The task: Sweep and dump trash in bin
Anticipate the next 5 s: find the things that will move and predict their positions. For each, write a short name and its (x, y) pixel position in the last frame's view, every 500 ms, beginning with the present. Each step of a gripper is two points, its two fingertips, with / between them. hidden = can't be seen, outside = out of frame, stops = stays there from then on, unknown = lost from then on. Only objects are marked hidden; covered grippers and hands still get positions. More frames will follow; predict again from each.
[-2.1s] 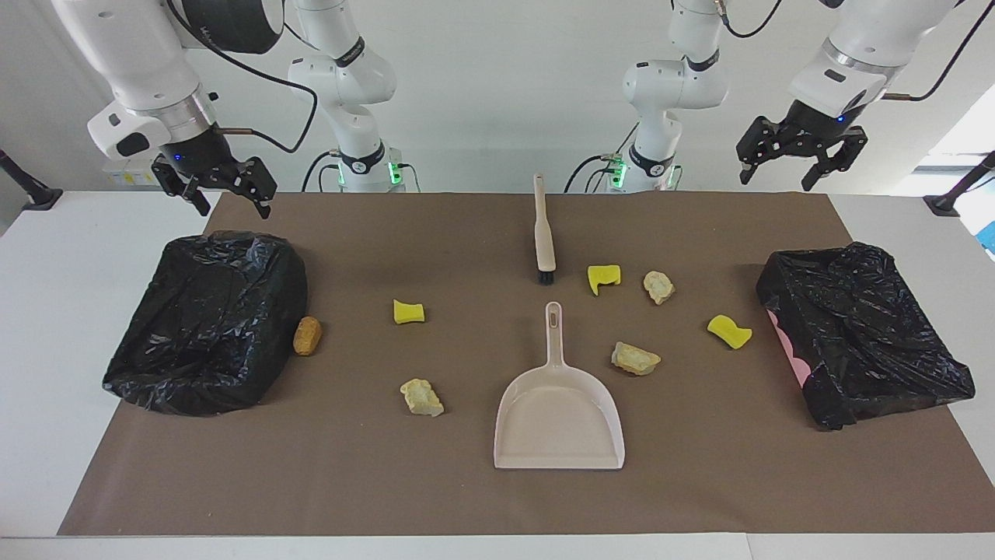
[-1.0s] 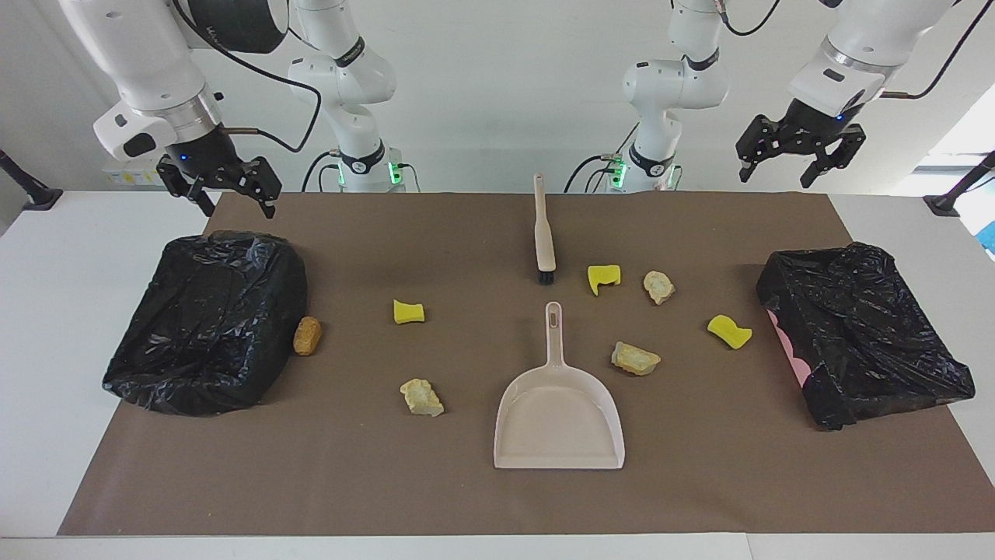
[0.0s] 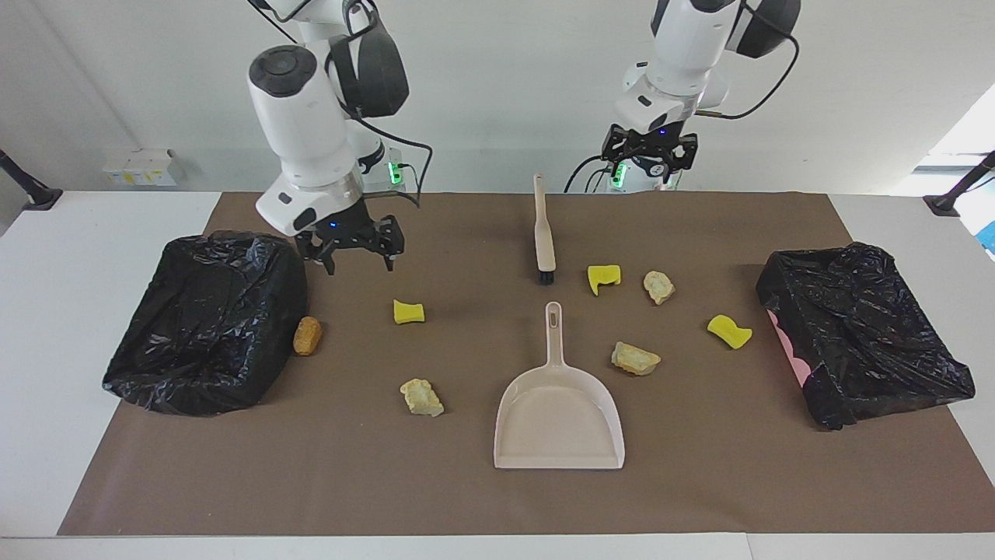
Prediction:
beige dustpan: (558, 409) (558, 409) (558, 409) (558, 409) (558, 409) (528, 413) (524, 415) (522, 413) (524, 402) (526, 384) (502, 360)
beige hand brush: (543, 236) (543, 236) (543, 236) hidden hidden hidden (621, 254) (707, 287) (748, 301) (752, 305) (717, 303)
wavy yellow sponge piece: (729, 330) (729, 330) (729, 330) (729, 330) (729, 330) (729, 330) (729, 330) (729, 330) (729, 330) (726, 328) (700, 320)
robot's left gripper: (614, 175)/(662, 180) (556, 177)/(597, 181) (523, 188)/(560, 191) (525, 197)/(553, 199) (533, 199)/(544, 200) (539, 193)/(550, 193) (598, 208)/(609, 207) (681, 245)/(692, 241) (723, 260)/(735, 256) (723, 259)/(735, 255) (690, 256)/(701, 253)
robot's right gripper: (335, 271)/(388, 268) (413, 304)/(461, 305) (476, 318)/(521, 326) (527, 333)/(570, 344) (540, 339)/(562, 345) (536, 345)/(552, 348) (528, 346)/(544, 348) (526, 345)/(541, 347) (524, 344)/(540, 346) (504, 317)/(520, 314) (445, 307)/(458, 297)

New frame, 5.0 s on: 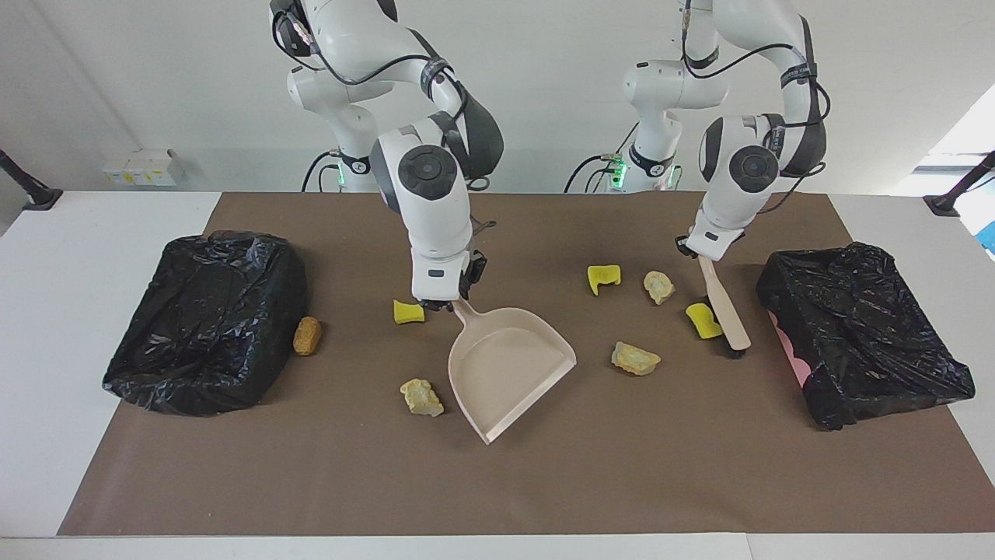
beige dustpan: (504, 362) (484, 325) (493, 302) (497, 292) (497, 283) (499, 280) stops
beige hand brush: (721, 303) (665, 300) (669, 284) (684, 261) (657, 257) (613, 271) (558, 266) (583, 277) (612, 289) (687, 354) (673, 358)
notched yellow sponge piece: (603, 277) (603, 277) (603, 277) (603, 277) (599, 279) (582, 285) (520, 292) (509, 289) (501, 285) stops
small tan and orange lump: (658, 286) (648, 282) (646, 283) (648, 283) (639, 289) (603, 309) (540, 307) (526, 306) (515, 305) stops
wavy yellow sponge piece: (704, 320) (643, 313) (633, 311) (633, 311) (629, 316) (617, 332) (600, 342) stops
robot's left gripper: (694, 256)/(705, 253) (644, 249)/(656, 248) (650, 232)/(661, 231) (653, 214)/(663, 209) (616, 219)/(625, 213) (586, 234)/(596, 232) (545, 227)/(555, 227) (534, 204)/(544, 206) (603, 239)/(615, 241) (690, 302)/(703, 305) (696, 315)/(708, 320)
robot's right gripper: (449, 308)/(462, 298) (419, 298)/(426, 284) (438, 286)/(441, 274) (440, 284)/(443, 271) (438, 277)/(440, 265) (442, 276)/(443, 263) (450, 273)/(452, 260) stops

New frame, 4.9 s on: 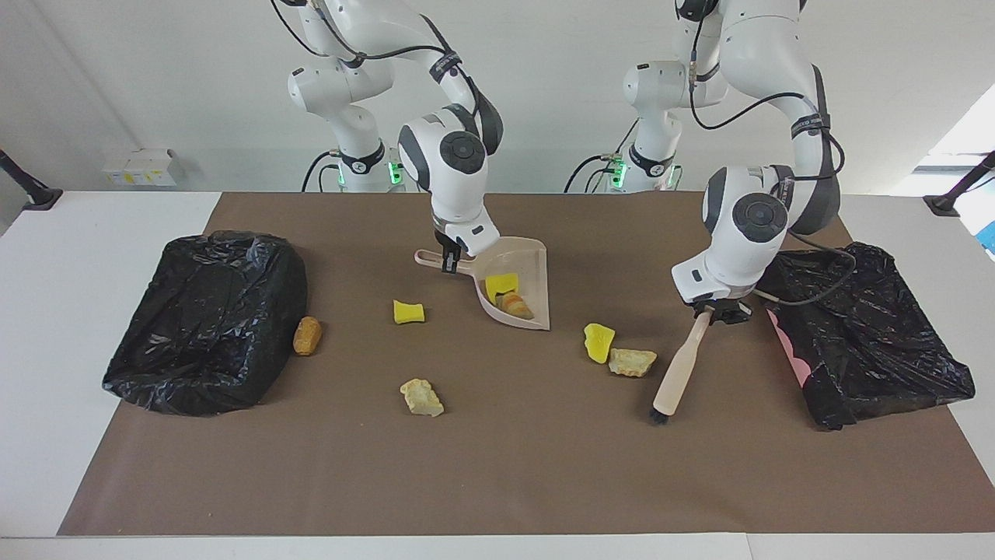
beige dustpan: (505, 278) (505, 278) (505, 278) (505, 278) (504, 280) (492, 286) (453, 290) (377, 289) (291, 279) (217, 271) (167, 262)
beige hand brush: (681, 364) (644, 338) (596, 301) (572, 288) (570, 285) (573, 280) (556, 257) (535, 230) (532, 226) stops
notched yellow sponge piece: (501, 285) (501, 285) (501, 285) (495, 278) (492, 276) (480, 281) (440, 284) (364, 283) (279, 274) (205, 266) (158, 254)
small tan and orange lump: (515, 305) (515, 305) (515, 305) (512, 305) (511, 307) (501, 313) (462, 319) (385, 321) (297, 312) (223, 305) (179, 295)
wavy yellow sponge piece: (599, 342) (580, 328) (540, 290) (526, 275) (521, 271) (510, 276) (474, 279) (400, 277) (317, 268) (246, 260) (202, 252)
oblong beige lump: (631, 362) (608, 347) (568, 307) (543, 294) (533, 291) (523, 298) (487, 301) (412, 302) (326, 292) (253, 285) (209, 277)
robot's left gripper: (699, 317)/(711, 322) (673, 298)/(684, 305) (625, 266)/(634, 273) (583, 244)/(592, 249) (564, 240)/(575, 241) (562, 239)/(573, 239) (540, 215)/(550, 215) (519, 191)/(529, 190) (515, 188)/(528, 187) (510, 197)/(546, 197) (598, 217)/(645, 223)
robot's right gripper: (450, 272)/(452, 260) (450, 272)/(452, 260) (450, 272)/(452, 260) (449, 272)/(451, 260) (449, 272)/(451, 260) (440, 277)/(443, 265) (391, 285)/(394, 271) (313, 284)/(318, 270) (216, 277)/(222, 263) (122, 261)/(130, 247) (66, 241)/(74, 227)

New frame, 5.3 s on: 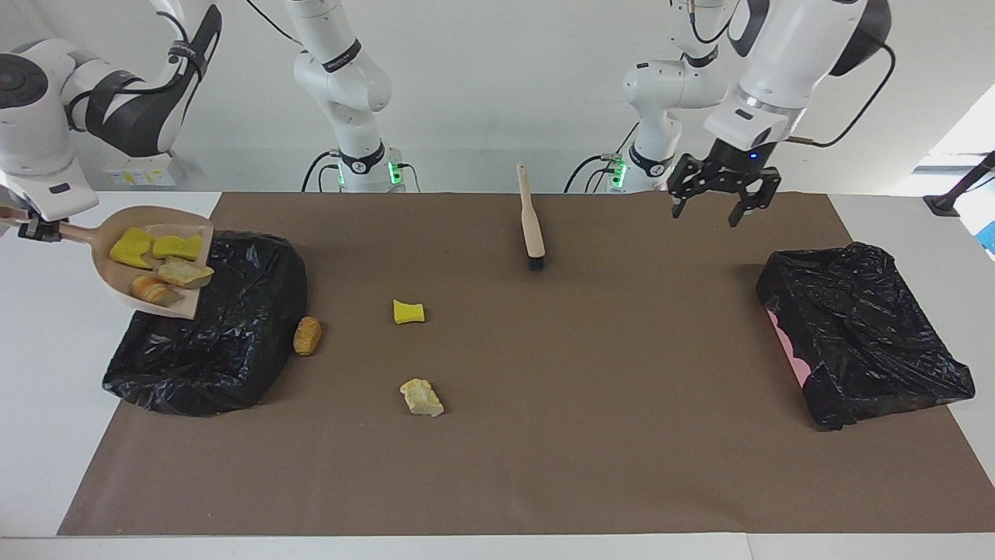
beige dustpan: (140, 257) (137, 250) (126, 240) (160, 244) (220, 256) (308, 279) (399, 316) (456, 345) (493, 356) (526, 370) (529, 373)
notched yellow sponge piece: (132, 247) (168, 255) (190, 262) (189, 267) stops
small tan and orange lump: (154, 289) (186, 299) (193, 307) stops
wavy yellow sponge piece: (177, 247) (208, 262) (214, 272) hidden hidden (210, 275) stops
oblong beige lump: (185, 272) (218, 297) (224, 310) stops
robot's left gripper: (677, 215)/(729, 222) (757, 184)/(818, 193) (758, 185)/(818, 196) (756, 181)/(816, 192) (754, 179)/(812, 186) stops
robot's right gripper: (53, 237)/(60, 222) (78, 239)/(84, 224) (31, 201)/(40, 187) (48, 203)/(56, 188) (138, 231)/(144, 217) (240, 256)/(247, 243) (338, 288)/(347, 275) (402, 293)/(416, 285) (469, 291)/(484, 287) (518, 309)/(533, 309) (502, 295)/(545, 290)

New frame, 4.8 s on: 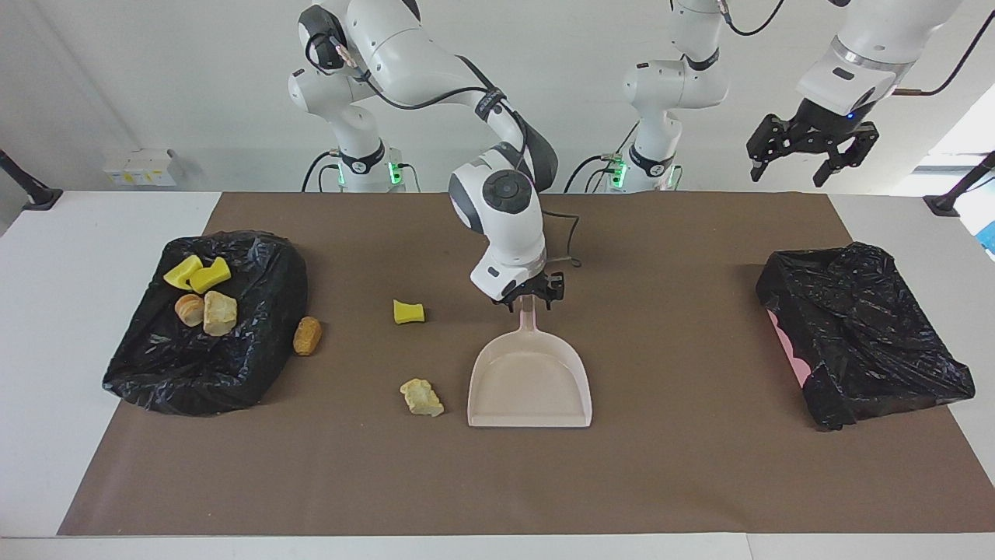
beige dustpan: (529, 373) (529, 373) (529, 373) (529, 373) (529, 373) (529, 373) (528, 373) (524, 375) (534, 373) (544, 363) (542, 344)
beige hand brush: hidden (530, 224) (530, 224) (530, 224) hidden hidden hidden hidden (488, 235) (425, 251) (345, 277)
robot's left gripper: (758, 177)/(817, 182) (752, 181)/(811, 186) (680, 228)/(736, 239) (583, 260)/(633, 270) (514, 280)/(559, 286) (510, 296)/(552, 300) (516, 301)/(545, 303) (524, 303)/(538, 304) (557, 301)/(571, 306) (596, 303)/(606, 313) (604, 301)/(610, 313)
robot's right gripper: (513, 309)/(546, 307) (503, 262)/(545, 256) (505, 218)/(543, 211) (508, 201)/(543, 197) (511, 196)/(535, 193) (512, 194)/(533, 192) (522, 191)/(532, 191) (523, 190)/(532, 190) (509, 193)/(519, 194) (439, 208)/(449, 210) (358, 234)/(369, 238)

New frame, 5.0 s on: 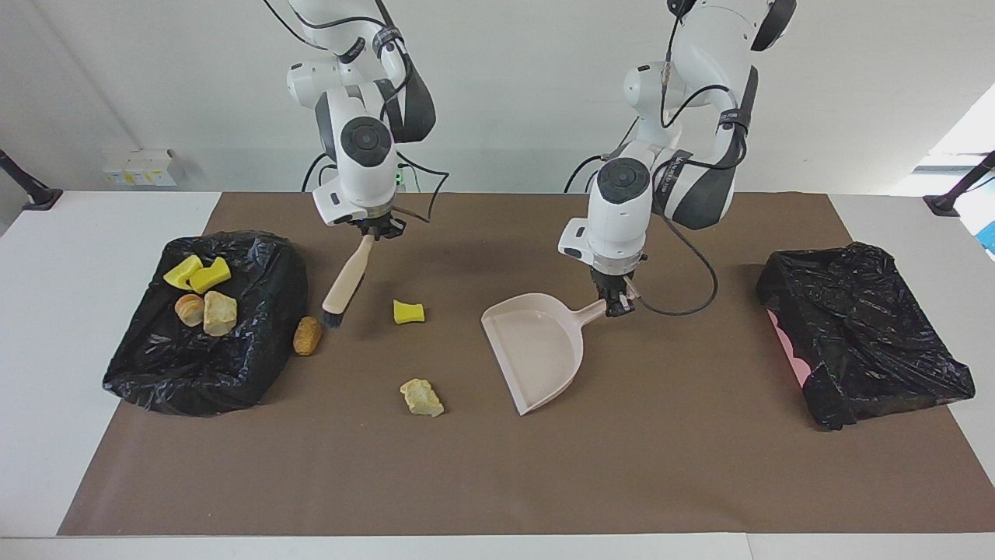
beige dustpan: (543, 345) (533, 331) (528, 321) (527, 319) (527, 319) (527, 319) (527, 320) stops
beige hand brush: (348, 277) (303, 286) (306, 303) (366, 308) (425, 305) (473, 302) (434, 321) (383, 353) (394, 383) (451, 353) (472, 323)
short yellow sponge piece: (409, 311) (409, 311) (409, 311) (409, 311) (463, 312) (539, 319) (540, 318) (541, 326) (544, 328) (545, 325) (544, 315)
pale yellow lump: (421, 397) (421, 397) (421, 397) (421, 397) (421, 397) (421, 397) (421, 397) (421, 397) (426, 394) (482, 362) (503, 331)
brown potato-like piece: (308, 334) (308, 335) (315, 337) (378, 336) (445, 329) (512, 316) (513, 317) (513, 326) (515, 330) (518, 327) (516, 307)
robot's left gripper: (604, 302)/(611, 314) (598, 294)/(603, 306) (592, 289)/(597, 300) stops
robot's right gripper: (363, 234)/(373, 238) (310, 241)/(321, 245) (302, 262)/(313, 264) (363, 267)/(374, 268) (424, 263)/(434, 263) (468, 258)/(479, 256) (422, 274)/(433, 272) (359, 309)/(371, 306) (367, 343)/(379, 340) (425, 317)/(434, 312) (440, 288)/(448, 282)

